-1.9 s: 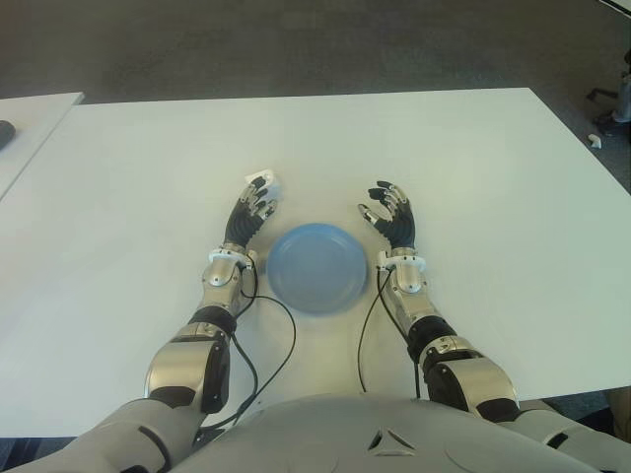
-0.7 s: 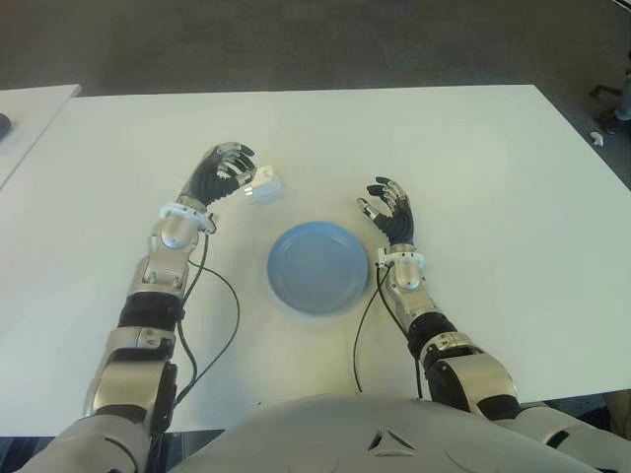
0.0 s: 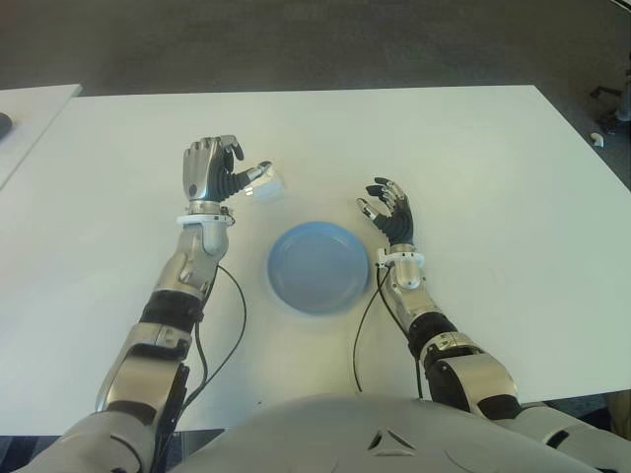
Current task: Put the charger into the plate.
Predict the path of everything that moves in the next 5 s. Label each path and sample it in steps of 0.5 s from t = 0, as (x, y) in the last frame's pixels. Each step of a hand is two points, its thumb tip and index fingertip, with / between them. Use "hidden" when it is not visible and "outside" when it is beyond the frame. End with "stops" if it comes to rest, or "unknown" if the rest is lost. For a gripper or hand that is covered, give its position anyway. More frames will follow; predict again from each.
white charger: (263, 184) (263, 184) (263, 184) hidden hidden hidden hidden (231, 230) (206, 277) (192, 300) (192, 300)
left robot hand: (270, 164)/(242, 158) (292, 160)/(261, 122) (303, 169)/(276, 128) (314, 183)/(288, 147) (313, 192)/(289, 157) (308, 199)/(288, 165) (301, 204)/(285, 171) (294, 208)/(281, 177) (285, 215)/(277, 182) (272, 231)/(273, 195) (266, 237)/(271, 204)
right robot hand: (358, 200)/(375, 179) (358, 199)/(376, 178) (359, 199)/(375, 179) (359, 199)/(375, 179) (359, 199)/(375, 180) (362, 201)/(379, 181) (366, 204)/(384, 183) (369, 208)/(388, 185) stops

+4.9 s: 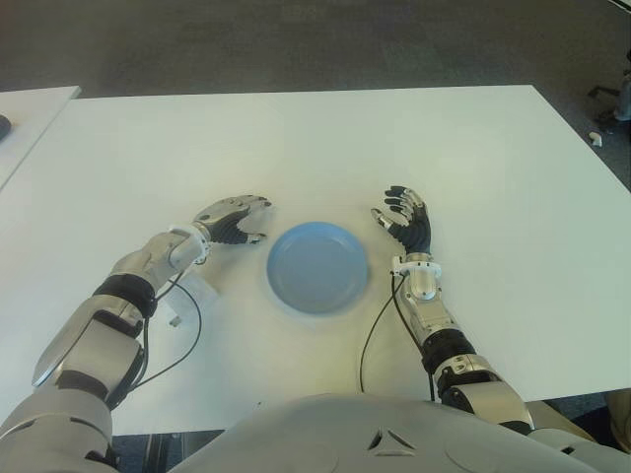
left robot hand: (266, 236)/(271, 204) (265, 239)/(268, 203) (265, 239)/(266, 200) (267, 230)/(263, 188) (270, 222)/(260, 175) (271, 223)/(260, 176) (249, 187)/(235, 130) (241, 169)/(222, 101) (225, 192)/(206, 122) (209, 234)/(194, 167) (206, 263)/(196, 200)

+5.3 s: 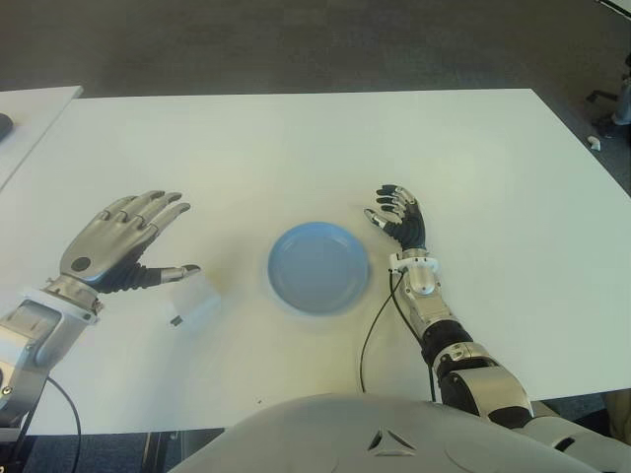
left robot hand: (200, 268)/(190, 206) (204, 281)/(194, 220) (213, 289)/(203, 230) (228, 291)/(214, 245) (243, 287)/(223, 240) (244, 284)/(222, 236) (243, 282)/(221, 235) (243, 282)/(220, 235) (242, 282)/(219, 235) (238, 281)/(213, 231) (234, 280)/(206, 225)

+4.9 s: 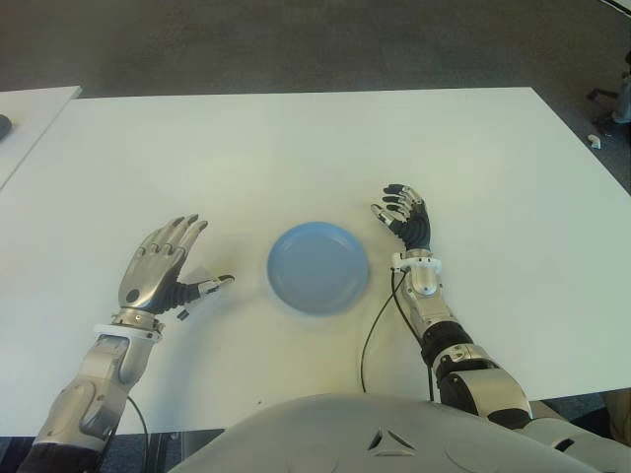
white charger: (199, 292) (199, 292) (199, 292) (199, 292) (202, 281) (205, 270) (206, 264) (205, 260) stops
left robot hand: (235, 278)/(207, 223) (230, 290)/(203, 233) (227, 304)/(199, 248) (224, 318)/(197, 266) (226, 309)/(198, 260) (229, 299)/(201, 250) (229, 292)/(200, 245) (228, 286)/(199, 240) (229, 284)/(198, 237) (235, 281)/(201, 233) (240, 277)/(203, 230)
right robot hand: (372, 205)/(388, 185) (368, 206)/(385, 185) (366, 208)/(382, 186) (364, 210)/(379, 187) (363, 209)/(378, 189) (365, 207)/(378, 191) (365, 206)/(377, 191) (365, 205)/(377, 190) stops

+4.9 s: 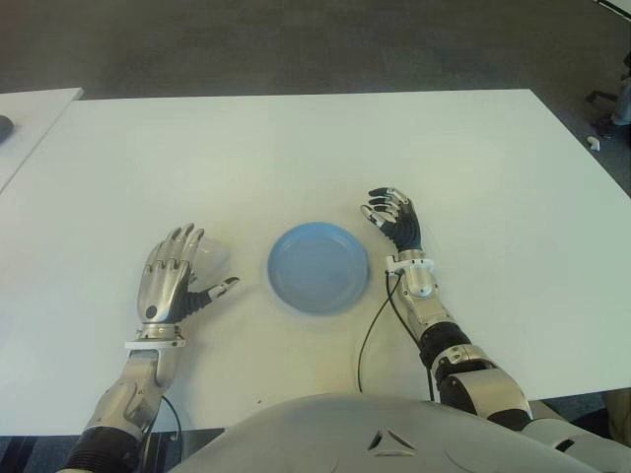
white charger: (205, 259) (205, 259) (205, 259) (205, 259) (205, 259) (205, 255) (204, 250) (202, 243) stops
left robot hand: (240, 279)/(203, 231) (241, 272)/(200, 228) (236, 267)/(191, 231) (234, 265)/(189, 230) (233, 262)/(187, 228) (233, 255)/(188, 223) (232, 249)/(187, 218) (230, 244)/(184, 216) (230, 245)/(186, 218) stops

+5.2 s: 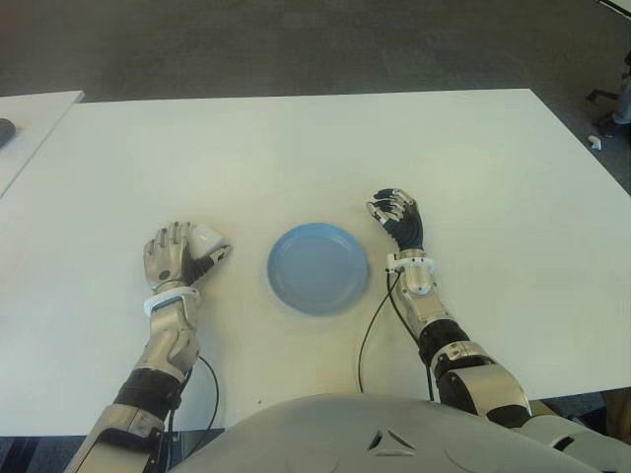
white charger: (202, 242) (202, 242) (201, 239) (202, 240) (204, 243) (234, 248) (273, 252) (310, 260) (337, 274) stops
left robot hand: (231, 247)/(188, 223) (231, 246)/(190, 222) (228, 242)/(192, 222) (229, 241)/(194, 222) (232, 242)/(196, 226) (252, 238)/(220, 219) (278, 232)/(252, 208) (303, 233)/(282, 205) (325, 249)/(306, 217) (333, 257)/(316, 223) (336, 259)/(319, 225)
right robot hand: (367, 203)/(378, 192) (367, 203)/(378, 192) (368, 202)/(378, 192) (371, 200)/(379, 192) (373, 199)/(379, 191) (375, 198)/(380, 191) stops

